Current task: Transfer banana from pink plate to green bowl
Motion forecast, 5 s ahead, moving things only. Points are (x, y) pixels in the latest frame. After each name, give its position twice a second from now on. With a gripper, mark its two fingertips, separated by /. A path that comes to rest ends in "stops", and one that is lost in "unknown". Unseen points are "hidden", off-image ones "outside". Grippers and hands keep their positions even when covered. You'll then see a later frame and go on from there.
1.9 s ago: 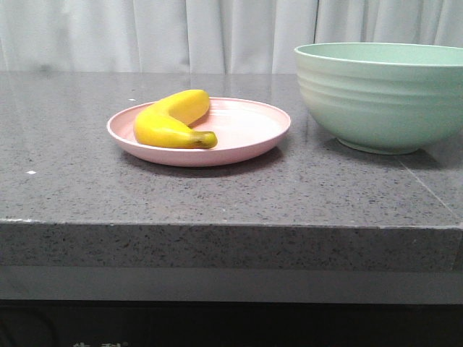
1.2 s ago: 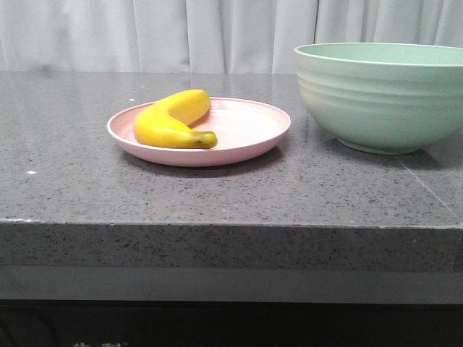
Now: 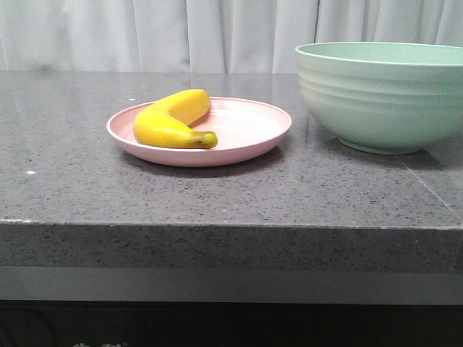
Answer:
yellow banana: (171, 119) (171, 119) (171, 119) (170, 117) (170, 114) (171, 115) (174, 119) (169, 83) (168, 31) (195, 9) (181, 6)
robot's left gripper: outside outside outside (54, 63)/(112, 59) (114, 113)/(165, 111) (130, 120)/(172, 118) (137, 122)/(169, 121) (142, 121)/(165, 120) (135, 12)/(156, 16) outside/(180, 5) outside/(186, 4)

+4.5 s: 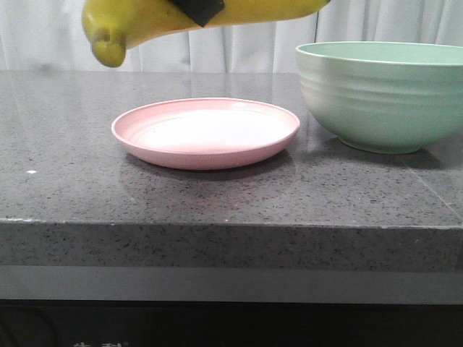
yellow banana: (195, 9) (181, 6) (166, 3) (158, 1) (174, 3) (191, 5) (266, 21) (354, 40) (381, 56) (367, 70) (363, 74)
robot's left gripper: outside/(180, 5) outside/(186, 4) outside outside outside outside outside outside outside outside outside

